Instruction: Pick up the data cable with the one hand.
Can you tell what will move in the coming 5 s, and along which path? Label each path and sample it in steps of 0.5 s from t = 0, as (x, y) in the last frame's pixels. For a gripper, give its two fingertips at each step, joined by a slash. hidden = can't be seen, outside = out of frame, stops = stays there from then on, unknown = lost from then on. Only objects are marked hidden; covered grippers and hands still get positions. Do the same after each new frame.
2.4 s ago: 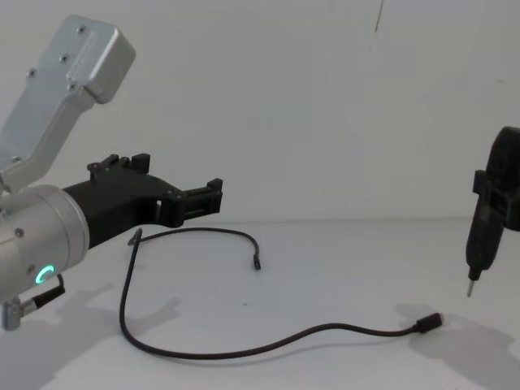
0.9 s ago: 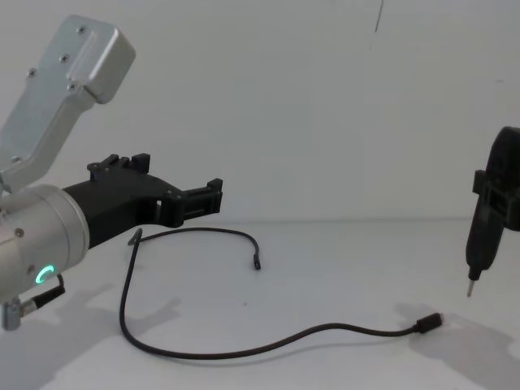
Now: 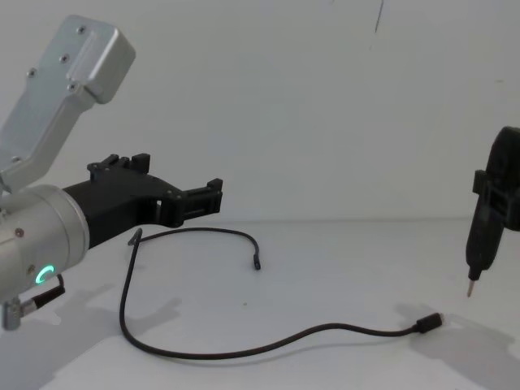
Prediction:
left gripper: (217, 188)/(143, 162) (217, 188)/(143, 162) (227, 199)/(155, 169) (252, 230)/(189, 195) (277, 260)/(222, 220) (303, 280)/(252, 239) (321, 299)/(273, 257) (338, 319)/(289, 273) (347, 338)/(298, 289) (345, 342)/(306, 302) (334, 332)/(316, 313)

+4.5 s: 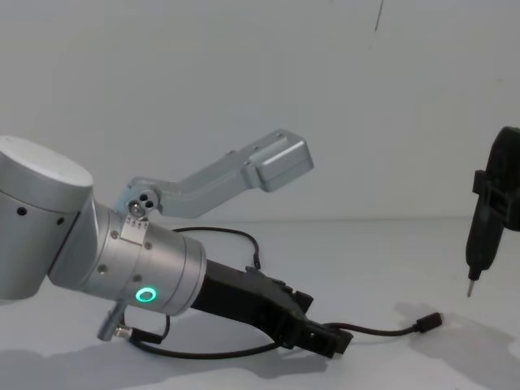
black data cable: (242, 311) (240, 308) (236, 305) (230, 301) (225, 297) (221, 294) stops
black voltage tester pen: (492, 210) (492, 210) (492, 210) (500, 193) (509, 176) (499, 174) (486, 178) (486, 192) (485, 202) (482, 207) (478, 206)
left gripper: (345, 342)/(306, 302) (334, 332)/(316, 313) (324, 325)/(320, 319) (305, 320)/(302, 313) (286, 315)/(285, 307) (278, 308)/(276, 300) (275, 305)/(273, 297) stops
right gripper: (479, 183)/(500, 178) (479, 183)/(500, 178) (479, 183)/(500, 178) (496, 157)/(509, 160) (513, 132)/(517, 142) (512, 125)/(518, 139) (501, 132)/(513, 145) (501, 148)/(514, 157) (498, 163)/(511, 169) (494, 170)/(507, 175) (489, 169)/(503, 174)

